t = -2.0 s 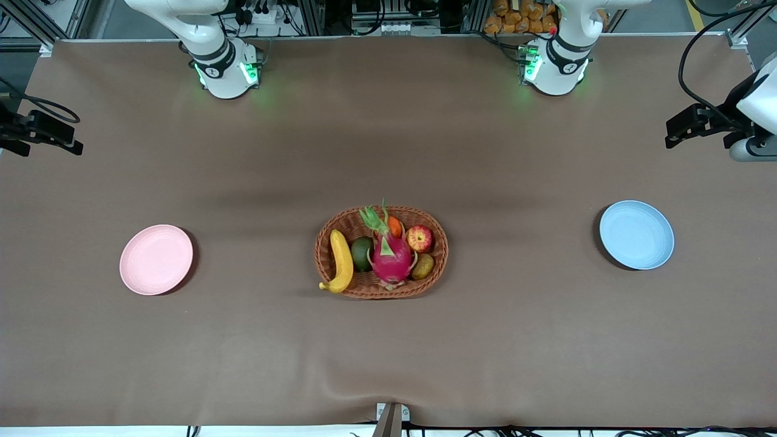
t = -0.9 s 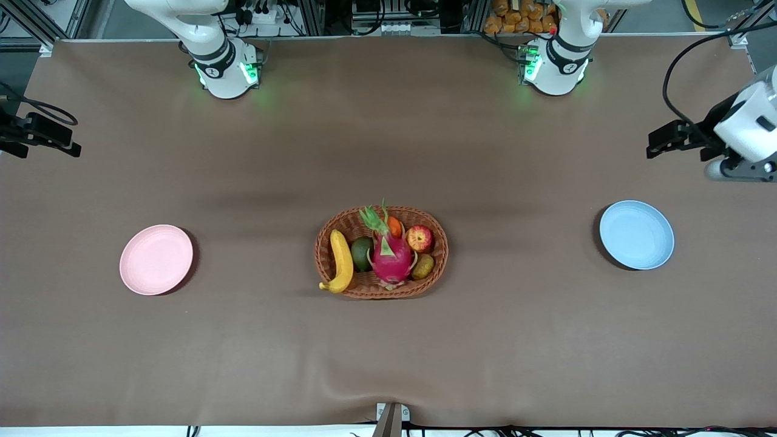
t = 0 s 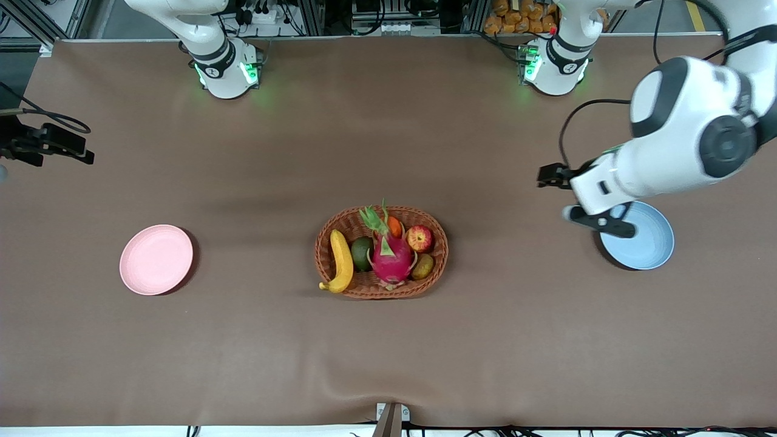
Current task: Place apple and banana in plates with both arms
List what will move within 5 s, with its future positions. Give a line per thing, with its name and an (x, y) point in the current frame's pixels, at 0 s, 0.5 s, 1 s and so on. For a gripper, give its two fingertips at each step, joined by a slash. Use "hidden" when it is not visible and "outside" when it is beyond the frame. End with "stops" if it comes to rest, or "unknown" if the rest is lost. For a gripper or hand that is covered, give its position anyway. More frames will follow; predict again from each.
red apple: (419, 238) (419, 238) (419, 238) (419, 238) (419, 238) (419, 238) (419, 238) (419, 240) (420, 238) (431, 230) (475, 231)
robot's left gripper: (540, 184)/(578, 196) (487, 192)/(520, 208) (452, 199)/(482, 218) (426, 214)/(454, 232) (406, 223)/(433, 242) (408, 226)/(435, 246) (408, 227)/(433, 246) (407, 229)/(429, 245) (410, 234)/(430, 249) (418, 216)/(441, 229) (462, 222)/(488, 232)
robot's right gripper: (45, 162)/(92, 160) (48, 169)/(95, 166) (63, 192)/(107, 190) (72, 209)/(115, 207) (84, 219)/(125, 218) (106, 234)/(146, 232) (127, 238)/(166, 234) (184, 247)/(215, 242) (222, 272)/(252, 269) (249, 284)/(280, 278) (291, 286)/(323, 278)

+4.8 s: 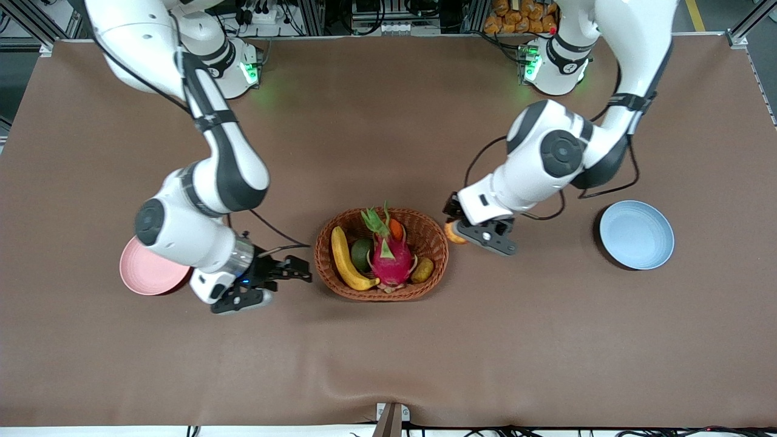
red apple: (459, 231) (508, 231) (564, 233) (609, 232) (633, 230) (640, 231) stops
yellow banana: (346, 262) (347, 263) (348, 264) (348, 265) (348, 265) (348, 265) (348, 265) (348, 265) (349, 266) (343, 268) (298, 274)
robot's left gripper: (448, 220)/(473, 232) (495, 224)/(522, 233) (558, 226)/(584, 233) (601, 224)/(626, 233) (636, 224)/(660, 235) (634, 224)/(656, 235) (635, 221)/(659, 233) (634, 222)/(662, 236) (641, 230)/(672, 246) (640, 231)/(673, 247) (627, 228)/(661, 244)
robot's right gripper: (276, 287)/(309, 279) (304, 268)/(335, 263) (319, 243)/(352, 240) (313, 240)/(346, 235) (317, 238)/(349, 230) (320, 239)/(351, 230) (325, 245)/(355, 235) (327, 246)/(352, 238) (333, 245)/(347, 241) (329, 247)/(343, 242) (288, 248)/(305, 246)

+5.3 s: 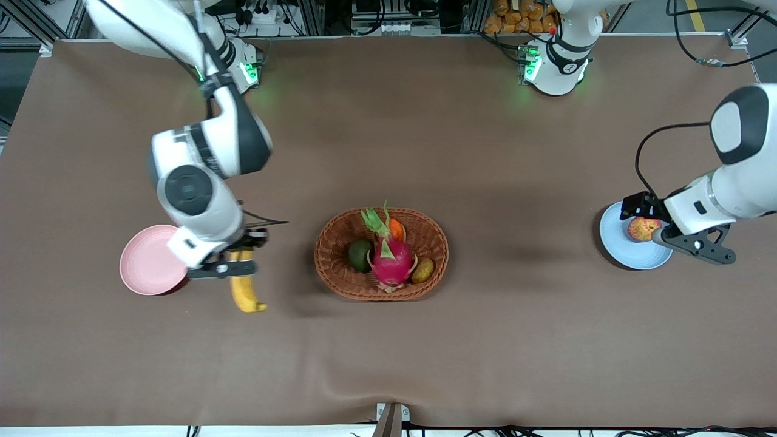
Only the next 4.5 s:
yellow banana: (244, 282) (177, 263) (161, 258) (157, 250) (163, 243) stops
robot's left gripper: (624, 217)/(663, 231) (633, 187)/(678, 197) (656, 155)/(705, 164) (673, 132)/(724, 140) (671, 138)/(723, 146) (668, 146)/(718, 146) stops
robot's right gripper: (232, 248)/(249, 247) (171, 237)/(188, 240) (156, 232)/(171, 235) (152, 224)/(167, 227) (142, 220)/(170, 226) (122, 228)/(157, 230) (75, 201)/(117, 200) (23, 164)/(70, 165) stops

